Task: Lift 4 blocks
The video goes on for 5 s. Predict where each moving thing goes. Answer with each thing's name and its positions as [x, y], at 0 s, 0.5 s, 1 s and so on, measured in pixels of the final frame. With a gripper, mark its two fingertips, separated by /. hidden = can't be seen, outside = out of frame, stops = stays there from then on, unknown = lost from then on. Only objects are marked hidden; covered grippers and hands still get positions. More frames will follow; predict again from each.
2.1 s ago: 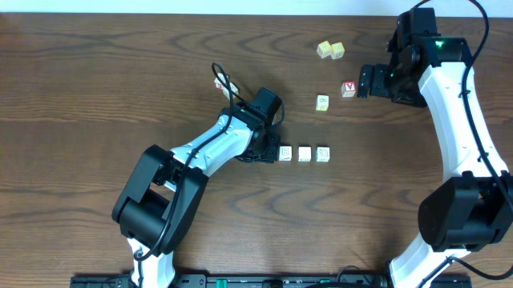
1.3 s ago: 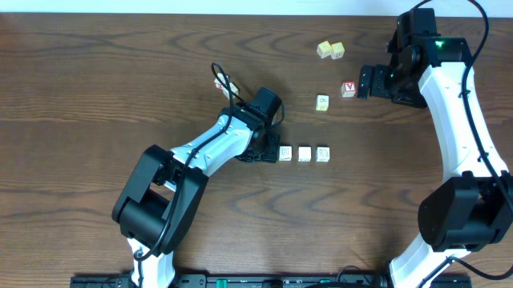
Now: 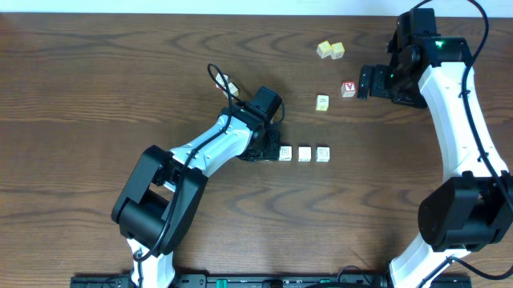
robot's left gripper: [261, 154]/[274, 153] [260, 154]/[275, 153] [260, 153]/[276, 152] [247, 134]/[263, 132] [191, 123]/[198, 121] [206, 144]/[207, 144] [230, 159]/[231, 158] [239, 150]/[240, 150] [242, 159]/[243, 158] [245, 154]/[246, 154] [246, 154]/[247, 154]
robot's right gripper: [361, 93]/[402, 100] [361, 93]/[402, 101] [361, 95]/[402, 102] [359, 104]/[399, 112] [360, 153]/[360, 153] [345, 156]/[345, 156] [339, 156]/[339, 156] [332, 158]/[332, 158] [336, 159]/[336, 159] [331, 156]/[331, 156] [330, 154]/[330, 154]

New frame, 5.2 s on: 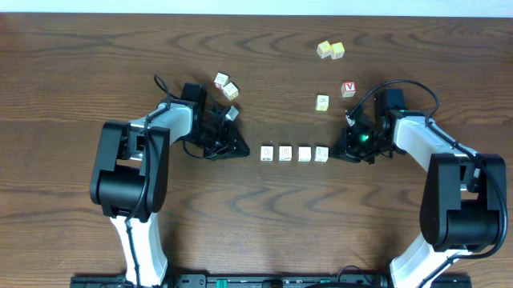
robot's left gripper: [247, 154]/[248, 154] [255, 155]/[256, 155] [256, 156]/[257, 155] [259, 156]/[259, 156] [261, 156]/[262, 155] [267, 156]/[268, 155] [268, 154]/[269, 154] [268, 154]/[269, 154] [254, 156]/[255, 156] [265, 114]/[266, 114] [290, 131]/[291, 131]
robot's right gripper: [329, 154]/[329, 154] [329, 153]/[329, 153] [326, 152]/[326, 152] [324, 153]/[324, 153] [324, 153]/[324, 153] [324, 152]/[324, 152] [318, 153]/[318, 153] [318, 150]/[318, 150] [332, 158]/[332, 158] [335, 151]/[335, 151] [332, 151]/[332, 151]

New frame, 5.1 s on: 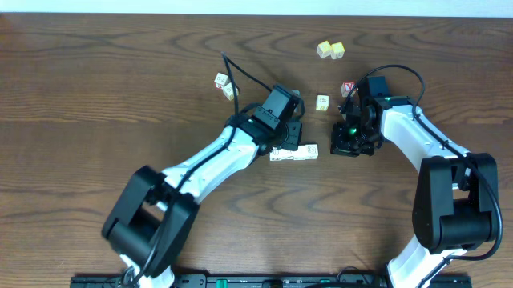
robot's left gripper: [290, 132]/[291, 132] [287, 138]/[288, 138] [287, 141]/[288, 141] [287, 143]/[288, 143] [287, 141]/[288, 141] [228, 135]/[229, 135] [238, 149]/[239, 149] [249, 150]/[250, 150] [255, 155]/[256, 155] stops
robot's right gripper: [332, 151]/[332, 151] [332, 152]/[332, 152] [332, 152]/[332, 152] [332, 152]/[332, 152] [332, 152]/[332, 152] [328, 143]/[328, 143] [320, 148]/[320, 148] [323, 148]/[323, 148] [324, 148]/[324, 148] [326, 150]/[326, 150] [330, 147]/[330, 147]

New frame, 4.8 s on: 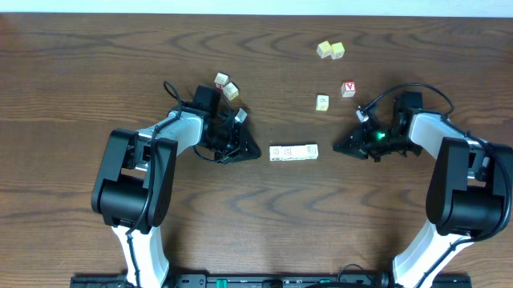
white block with circle mark: [276, 154] [276, 154] [276, 154] [275, 154] [273, 153] [273, 151] [272, 151] [271, 151] [270, 149] [269, 148] [267, 145]
white block with letter B: [288, 153] [288, 153] [288, 153] [287, 153] [285, 152] [284, 151] [283, 149] [283, 149] [281, 148] [281, 147] [280, 144]
white picture block: [300, 153] [300, 153] [300, 153] [299, 153] [297, 152] [296, 150] [295, 148] [295, 148] [293, 147] [293, 146] [292, 143]
white block with round drawing: [312, 152] [312, 152] [312, 152] [311, 152] [309, 151] [308, 150] [307, 147] [307, 146] [305, 146] [305, 145] [304, 141]
robot's right gripper: [334, 147]/[334, 147] [324, 146]/[324, 146] [321, 149]/[321, 149] [320, 150]/[320, 150] [316, 149]/[316, 149] [315, 148]/[315, 148] [313, 143]/[313, 143] [312, 143]/[312, 143] [311, 143]/[311, 143] [310, 144]/[310, 144] [308, 134]/[308, 134]

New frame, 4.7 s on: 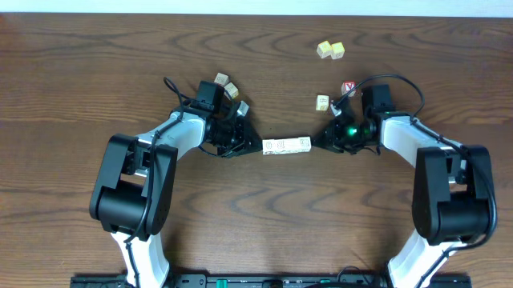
white block with circle mark: [269, 147] [267, 144] [267, 142] [268, 139] [270, 135] [271, 133] [271, 132] stops
white block with letter B: [281, 146] [279, 143] [279, 141] [281, 139] [282, 136] [283, 134] [283, 132] stops
white picture block: [293, 146] [291, 141] [291, 139] [293, 138] [294, 136] [295, 135] [296, 132] stops
white block with round drawing: [305, 144] [303, 139] [303, 137] [306, 138] [307, 136] [308, 135] [309, 132] [309, 129] stops
robot's left gripper: [263, 148]/[263, 147] [260, 145]/[261, 145] [260, 143]/[261, 143] [263, 138]/[263, 138] [263, 136]/[263, 135] [265, 132]/[265, 131] [264, 133]/[265, 132] [264, 131]/[264, 131] stops
robot's right gripper: [310, 142]/[310, 142] [308, 134]/[308, 134] [309, 134]/[309, 134] [311, 135]/[311, 135] [312, 132]/[312, 132] [312, 133]/[312, 133] [315, 126]/[315, 126] stops

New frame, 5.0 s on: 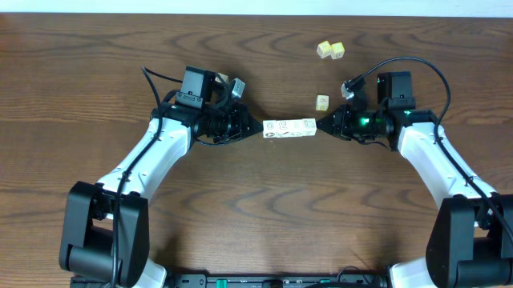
white block with circle mark: [270, 129] [270, 129] [270, 129] [269, 129] [268, 129] [267, 130] [266, 135] [267, 139] [268, 146] [268, 149] [272, 152]
white block with letter B: [283, 128] [283, 128] [283, 129] [282, 129] [280, 129] [280, 129] [279, 133] [280, 138] [280, 144] [280, 148] [284, 152]
white picture block: [296, 128] [296, 128] [296, 128] [295, 128] [294, 129] [293, 129] [292, 132] [292, 137] [292, 141] [292, 146] [296, 152]
white block with round drawing: [309, 127] [309, 127] [309, 127] [308, 128] [307, 128] [306, 128] [305, 131] [305, 136] [304, 139] [304, 144] [308, 152]
robot's left gripper: [263, 128]/[263, 128] [263, 128]/[263, 128] [263, 128]/[263, 128] [262, 128]/[263, 128] [261, 128]/[261, 128] [259, 128]/[260, 127] [259, 134]/[260, 133] [259, 136]/[260, 136] [261, 146]/[262, 146] [261, 148]/[262, 147] [264, 152]/[265, 152]
robot's right gripper: [315, 124]/[315, 124] [315, 124]/[315, 124] [315, 124]/[315, 124] [314, 125]/[314, 125] [313, 125]/[313, 125] [312, 125]/[312, 125] [311, 126]/[311, 126] [310, 132]/[310, 132] [310, 135]/[310, 135] [310, 141]/[310, 141] [314, 151]/[314, 151]

